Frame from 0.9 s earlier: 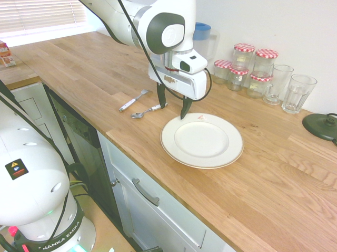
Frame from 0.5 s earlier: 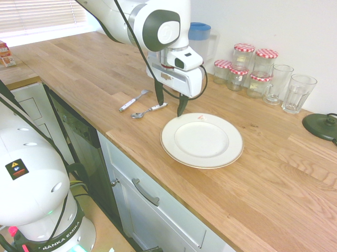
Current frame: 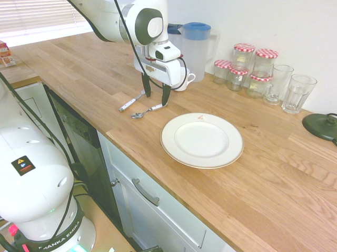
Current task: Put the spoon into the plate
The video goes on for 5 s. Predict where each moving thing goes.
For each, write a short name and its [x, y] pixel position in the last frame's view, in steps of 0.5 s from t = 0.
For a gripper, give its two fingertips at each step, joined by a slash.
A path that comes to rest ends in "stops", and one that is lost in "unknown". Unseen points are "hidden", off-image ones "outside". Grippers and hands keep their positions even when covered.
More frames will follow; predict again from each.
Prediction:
white-handled spoon: [149, 110] [149, 110] [149, 110] [148, 110] [146, 109] [147, 106] [158, 103] [186, 111] [201, 132] [204, 140] [204, 141]
robot gripper: [148, 97]/[163, 106] [146, 101]/[160, 109] [148, 101]/[160, 109] [150, 103]/[159, 108] [151, 104]/[156, 106] [154, 102]/[157, 104] [166, 99]/[169, 101] [195, 106]/[199, 109] [212, 127]/[216, 130] [215, 135]/[218, 138] [213, 131]/[220, 137]

